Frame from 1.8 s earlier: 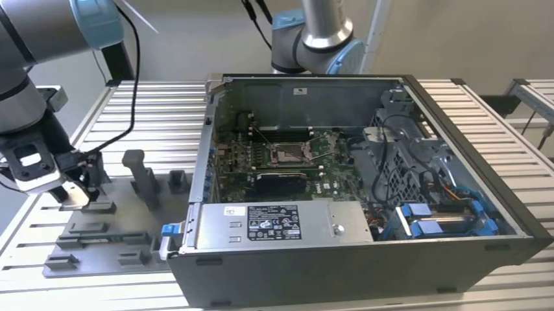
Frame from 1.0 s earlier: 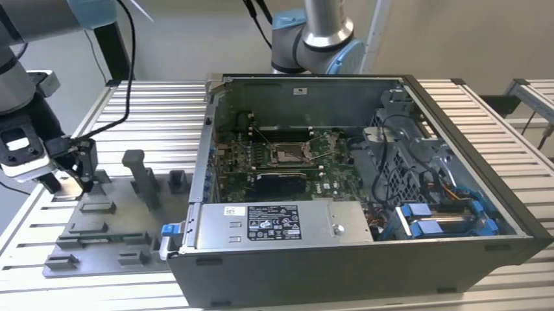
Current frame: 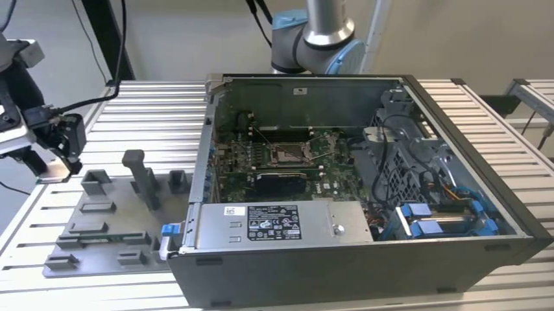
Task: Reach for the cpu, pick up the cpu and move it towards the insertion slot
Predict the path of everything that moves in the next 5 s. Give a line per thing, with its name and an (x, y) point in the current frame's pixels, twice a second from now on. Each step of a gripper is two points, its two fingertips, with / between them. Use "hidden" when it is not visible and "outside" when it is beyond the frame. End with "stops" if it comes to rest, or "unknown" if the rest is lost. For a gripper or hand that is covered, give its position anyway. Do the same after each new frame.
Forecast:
square silver CPU chip: (55, 171) (47, 161) (41, 153) (31, 140) (29, 137) (29, 137) (28, 136) (28, 134) (28, 133) (36, 132) (45, 132)
gripper: (58, 167)/(58, 167) (51, 158)/(51, 158) (44, 147)/(44, 147) (36, 136)/(36, 136) (35, 135)/(35, 135) (36, 135)/(36, 135) (35, 133)/(35, 133) (33, 131)/(33, 131) (34, 131)/(34, 131) (41, 131)/(41, 131) (50, 131)/(50, 131)

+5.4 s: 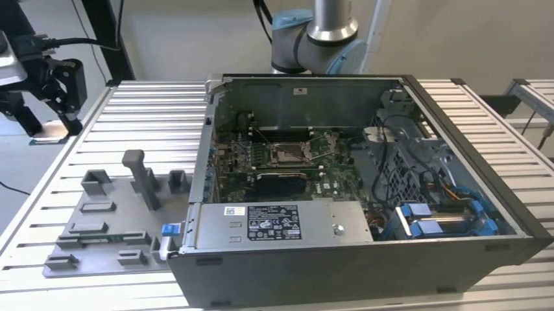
square silver CPU chip: (52, 132) (68, 132) (83, 132) (99, 131) (116, 131) (133, 130) (150, 130) (167, 130) (184, 130) (200, 130) (203, 130)
gripper: (57, 131)/(57, 131) (70, 131)/(70, 131) (87, 131)/(87, 131) (104, 132)/(104, 132) (121, 132)/(121, 132) (137, 133)/(137, 133) (154, 133)/(154, 133) (171, 134)/(171, 134) (187, 134)/(187, 134) (203, 135)/(203, 135) (208, 135)/(208, 135)

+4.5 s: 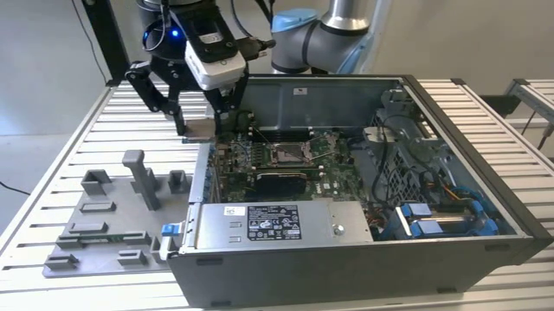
square silver CPU chip: (200, 130) (203, 130) (204, 130) (207, 130) (212, 129) (220, 129) (228, 129) (235, 129) (243, 129) (252, 129) (262, 128)
gripper: (203, 135)/(203, 135) (208, 135)/(208, 135) (208, 135)/(208, 135) (210, 135)/(210, 135) (215, 135)/(215, 135) (223, 135)/(223, 135) (231, 135)/(231, 135) (238, 135)/(238, 135) (245, 135)/(245, 135) (255, 135)/(255, 135) (262, 135)/(262, 135)

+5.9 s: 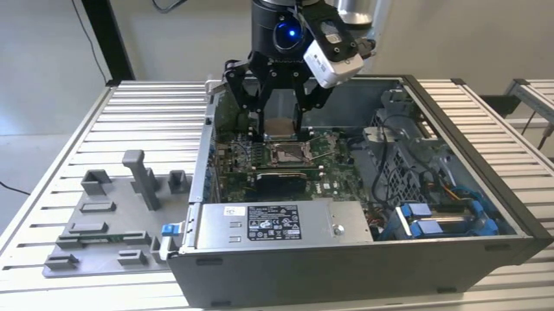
square silver CPU chip: (279, 128) (288, 128) (297, 127) (306, 127) (315, 127) (324, 127) (330, 127) (330, 127) (330, 126) (329, 124) (328, 121)
gripper: (276, 135)/(276, 135) (286, 135)/(286, 135) (292, 135)/(292, 135) (303, 135)/(303, 135) (315, 135)/(315, 135) (324, 135)/(324, 135) (328, 135)/(328, 135) (328, 135)/(328, 135) (328, 135)/(328, 135) (327, 133)/(327, 133) (326, 128)/(326, 128)

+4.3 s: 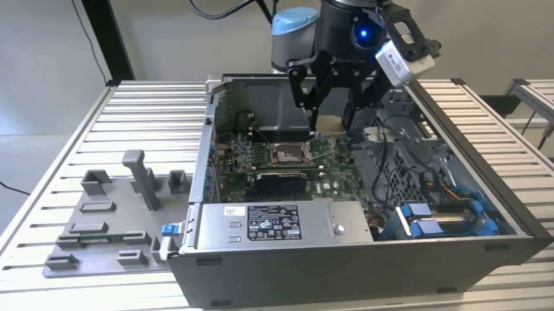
square silver CPU chip: (330, 125) (329, 122) (327, 119) (326, 116) (325, 115) (325, 114) (325, 113) (324, 112) (323, 110) stops
gripper: (328, 134)/(328, 134) (326, 130)/(326, 130) (325, 126)/(325, 126) (324, 123)/(324, 123) (324, 123)/(324, 123) (324, 123)/(324, 123) (323, 121)/(323, 121) (323, 119)/(323, 119) (322, 117)/(322, 117) stops

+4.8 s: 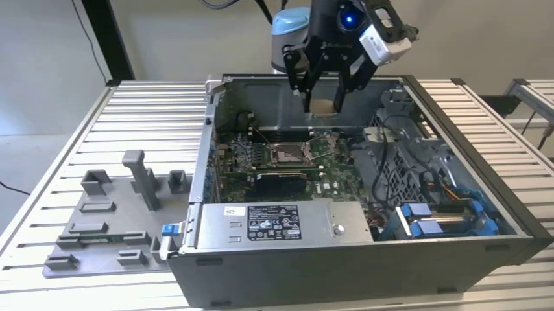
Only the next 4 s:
square silver CPU chip: (322, 107) (321, 107) (321, 106) (321, 105) (320, 104) (316, 101) (312, 98) (307, 94) (302, 90)
gripper: (321, 115)/(321, 115) (320, 114)/(320, 114) (320, 113)/(320, 113) (320, 112)/(320, 112) (318, 111)/(318, 111) (316, 107)/(316, 107) (312, 103)/(312, 103) (308, 97)/(308, 97) (302, 95)/(302, 95)

